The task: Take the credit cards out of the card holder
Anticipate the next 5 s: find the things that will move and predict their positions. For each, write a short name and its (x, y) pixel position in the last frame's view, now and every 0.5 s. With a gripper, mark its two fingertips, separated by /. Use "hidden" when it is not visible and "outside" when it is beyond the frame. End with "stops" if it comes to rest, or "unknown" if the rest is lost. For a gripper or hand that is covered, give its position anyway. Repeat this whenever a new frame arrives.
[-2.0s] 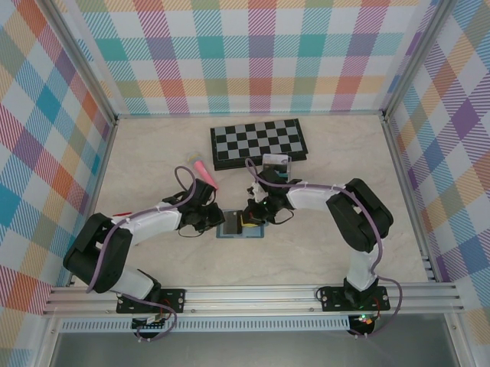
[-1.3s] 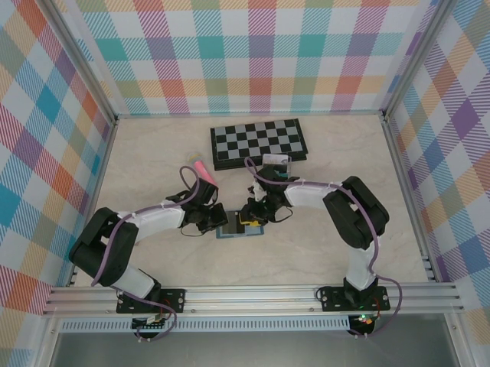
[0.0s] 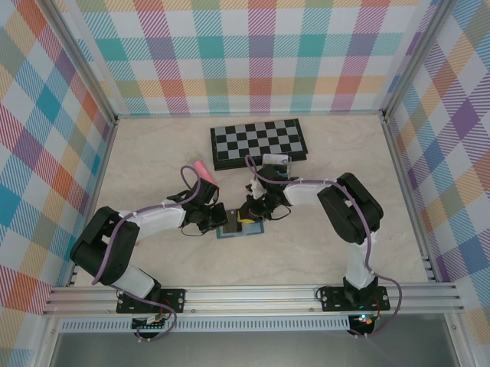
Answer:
black credit card: (234, 221) (248, 196) (261, 171) (273, 146) (270, 153) (272, 161) (274, 166) (275, 167) (275, 167) (275, 167) hidden
left gripper: (227, 222)/(225, 219) (224, 213)/(223, 210) (222, 203)/(220, 200) (219, 206)/(217, 203) (219, 207)/(217, 204) (220, 207)/(218, 204) (220, 208)/(219, 205) (220, 209)/(219, 206) (220, 210)/(219, 207) (220, 212)/(219, 209) (220, 216)/(218, 213)
right gripper: (238, 220)/(238, 216) (251, 198)/(251, 194) (265, 175)/(265, 172) (276, 151)/(277, 148) (273, 156)/(275, 153) (275, 162)/(276, 160) (278, 166)/(279, 163) (278, 166)/(280, 162) (278, 165)/(280, 160) (274, 169)/(275, 163) (260, 185)/(259, 180)

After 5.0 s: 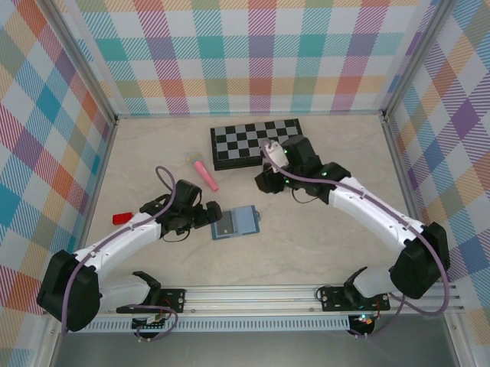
left gripper: (220, 216)/(218, 213) (213, 218)/(211, 215) (206, 220)/(204, 216) (211, 220)/(210, 216) (217, 219)/(217, 216) (220, 222)/(219, 218) stops
right gripper: (260, 187)/(258, 181) (244, 209)/(242, 204) (228, 232)/(225, 227) (229, 231)/(226, 226) (229, 230)/(226, 225) (230, 229)/(227, 224) (230, 229)/(227, 223) (230, 228)/(227, 222) (231, 227)/(228, 222) (233, 225)/(230, 219) (237, 219)/(234, 213)

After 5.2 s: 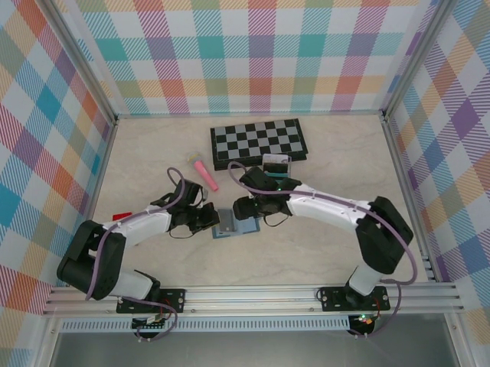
black credit card: (226, 220) (227, 220) (237, 219) (240, 219) (240, 219) (240, 219) (240, 219) (240, 219) (235, 217) (226, 214) (225, 207)
left gripper: (219, 222)/(217, 219) (227, 222)/(234, 214) (228, 219)/(240, 210) (228, 218)/(237, 211) (228, 218)/(234, 214) (230, 220)/(234, 216) (232, 221)/(234, 218) (234, 222)/(234, 220) (229, 220)/(229, 218) (222, 217)/(221, 214) (221, 210)/(221, 207)
right gripper: (238, 216)/(236, 211) (258, 208)/(256, 203) (254, 211)/(253, 206) (247, 214)/(246, 209) (242, 217)/(242, 212) (242, 217)/(241, 213) (242, 218)/(241, 213) (242, 218)/(241, 213) (242, 215)/(238, 209) (243, 210)/(234, 203) (246, 203)/(233, 195)

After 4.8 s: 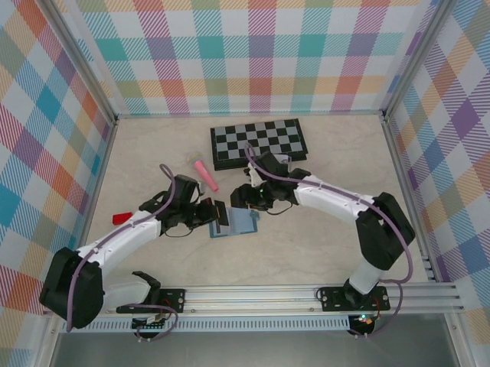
black credit card: (221, 213) (230, 200) (233, 194) (236, 193) (268, 170) (275, 166) stops
left gripper: (218, 215)/(217, 212) (225, 203)/(225, 201) (227, 199)/(227, 196) (219, 203)/(221, 198) (206, 210)/(205, 206) (204, 212)/(202, 209) (205, 213)/(203, 210) (206, 213)/(205, 210) stops
right gripper: (243, 207)/(232, 200) (247, 198)/(234, 189) (243, 196)/(233, 189) (242, 192)/(240, 189) (271, 173)/(270, 170) (276, 168)/(276, 165) (276, 167)/(277, 164) stops

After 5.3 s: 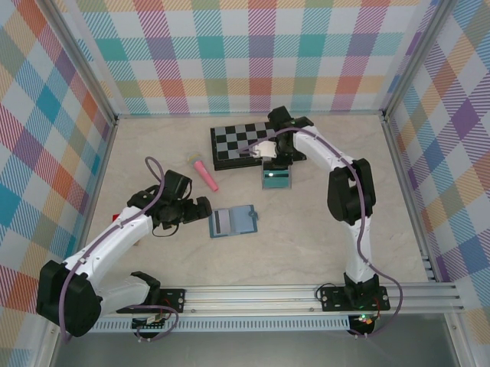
left gripper: (209, 211)/(207, 208) (211, 213)/(209, 210) (212, 216)/(212, 212) (213, 220)/(218, 213) (214, 221)/(218, 216) (214, 222)/(218, 219) (214, 222)/(216, 219) stops
right gripper: (276, 166)/(276, 160) (271, 168)/(270, 161) (265, 175)/(262, 169) (249, 201)/(245, 195) (232, 216)/(225, 211) (230, 216)/(225, 212) (229, 218)/(225, 214) (229, 218)/(227, 215) (230, 219)/(228, 215) (230, 223)/(228, 217) (228, 225)/(226, 219)

